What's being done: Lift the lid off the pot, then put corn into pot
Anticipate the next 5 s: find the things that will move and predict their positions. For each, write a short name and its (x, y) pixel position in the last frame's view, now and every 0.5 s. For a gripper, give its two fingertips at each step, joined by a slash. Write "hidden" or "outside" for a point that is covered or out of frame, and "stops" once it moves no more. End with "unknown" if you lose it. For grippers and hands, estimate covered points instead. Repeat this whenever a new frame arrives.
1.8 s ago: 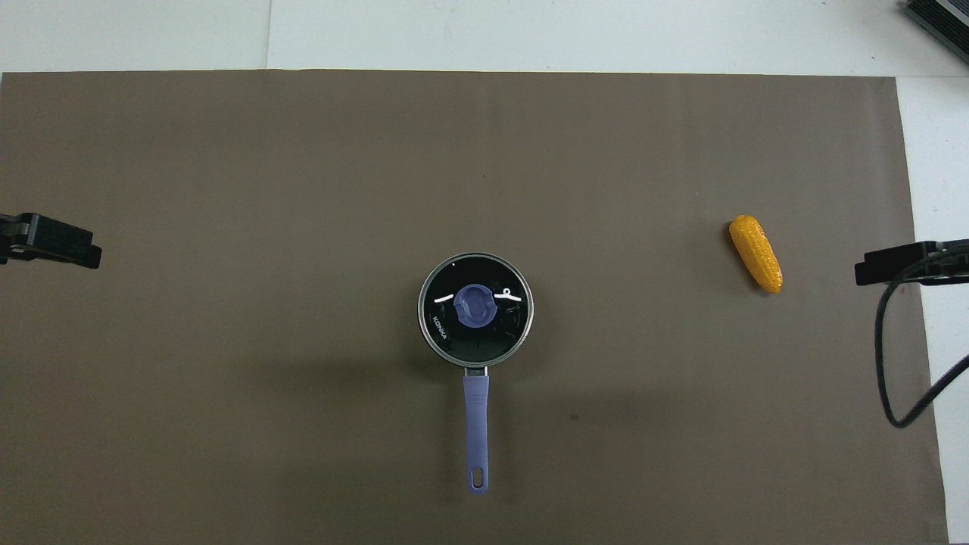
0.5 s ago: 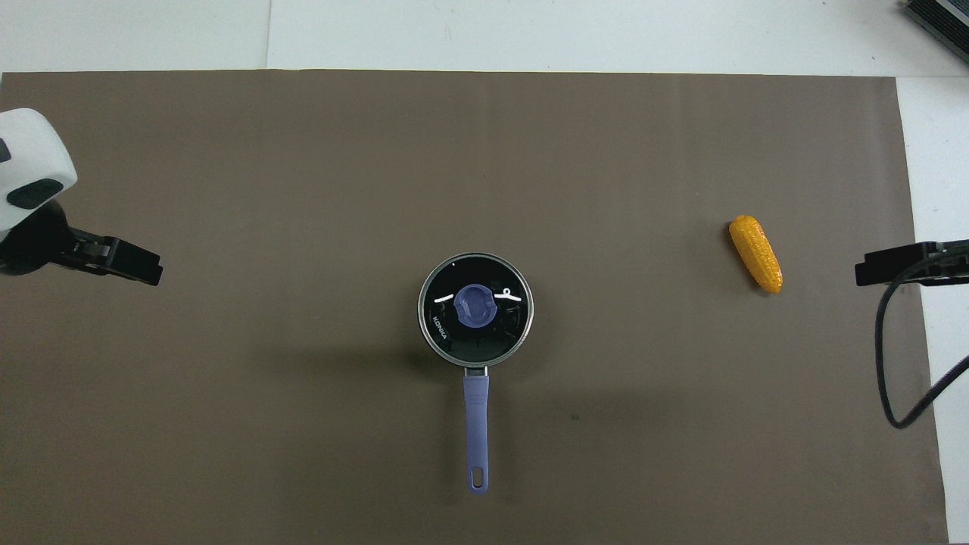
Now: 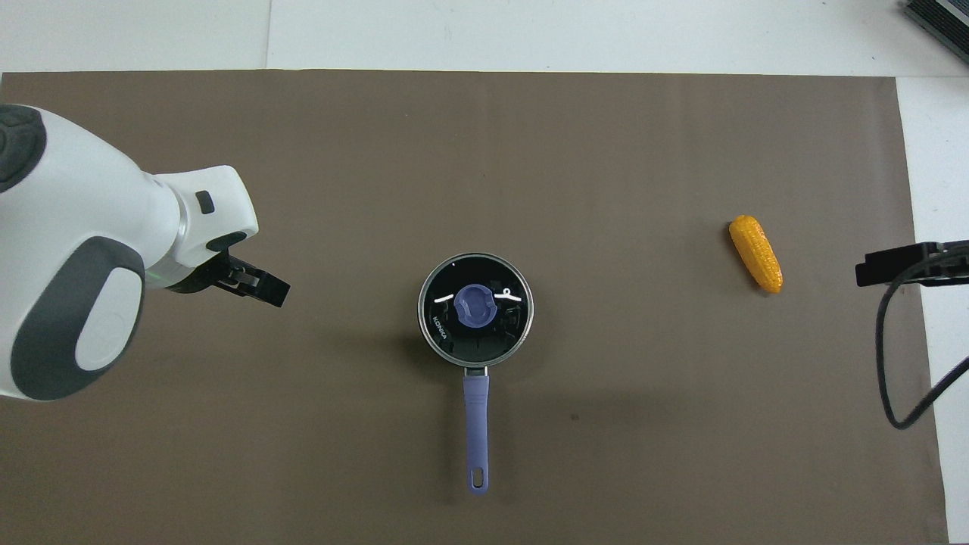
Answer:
glass lid with blue knob: (475, 309) (475, 309) (475, 309) (475, 309) (475, 309) (473, 309) (470, 307) (449, 284) (371, 250) (278, 239) (217, 247)
yellow corn cob: (756, 253) (756, 253) (756, 253) (756, 253) (756, 253) (756, 253) (753, 256) (766, 243) (773, 249) (669, 272) hidden
robot's left gripper: (267, 292)/(202, 268) (372, 302)/(310, 287) (465, 301)/(404, 305) (504, 291)/(444, 305) (504, 296)/(446, 309) (492, 300)/(456, 308) (489, 288)/(453, 298) (443, 257)/(406, 262) (351, 231)/(313, 230) (279, 228)/(243, 223) (186, 233)/(153, 225)
robot's right gripper: (953, 273)/(864, 275) (908, 252)/(828, 260) (821, 216)/(760, 237) (793, 211)/(740, 237) (774, 223)/(734, 256) (768, 233)/(732, 264) (754, 241)/(740, 254) (783, 230)/(764, 240) (736, 249)/(710, 255) (612, 282)/(586, 286) (521, 278)/(497, 284)

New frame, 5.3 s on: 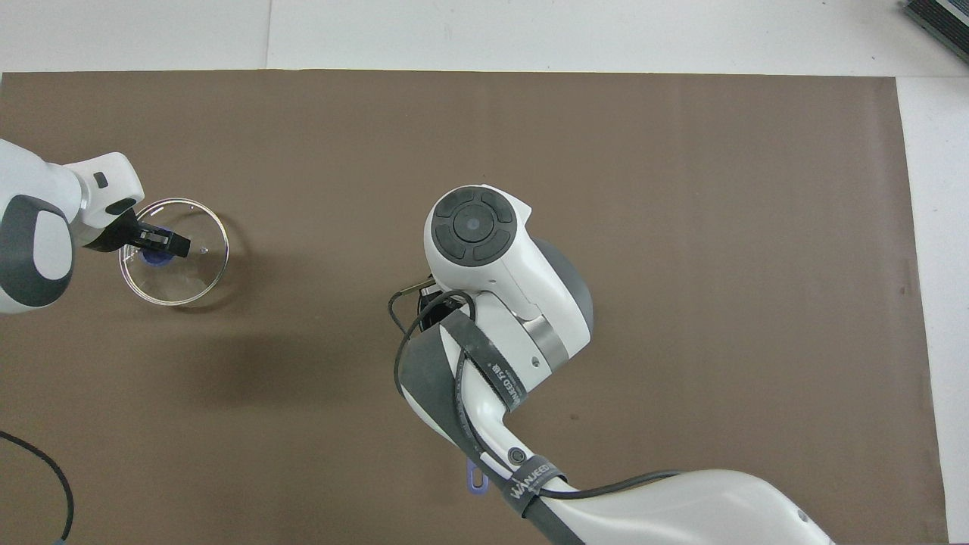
robot's left gripper: (183, 249)/(152, 242) (201, 255)/(158, 247) (208, 232)/(155, 226) (208, 214)/(148, 214) (164, 218)/(92, 220) (136, 230)/(59, 233) (105, 252)/(20, 254) (102, 276)/(15, 278) (94, 276)/(7, 278) stops
robot's right gripper: (484, 285)/(462, 291) (485, 292)/(464, 299) (484, 296)/(464, 303) (490, 297)/(459, 308) (500, 289)/(447, 307) (570, 242)/(507, 251) (708, 212)/(635, 206) (816, 238)/(731, 226) (917, 265)/(823, 257) (965, 272)/(873, 264) (963, 273)/(873, 271)

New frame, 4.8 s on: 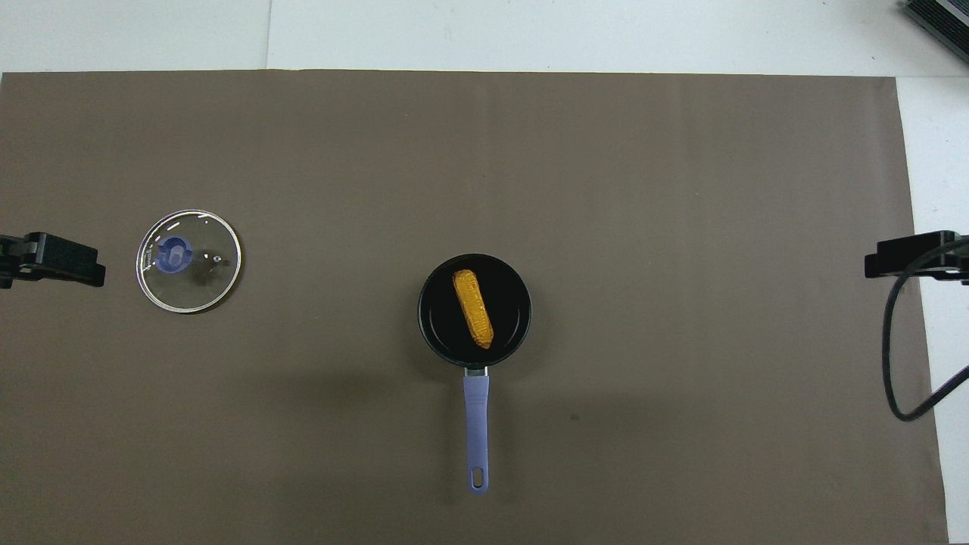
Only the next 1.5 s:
robot's right gripper: (964, 273)/(873, 267) outside/(881, 277) outside/(882, 281) outside/(881, 286)

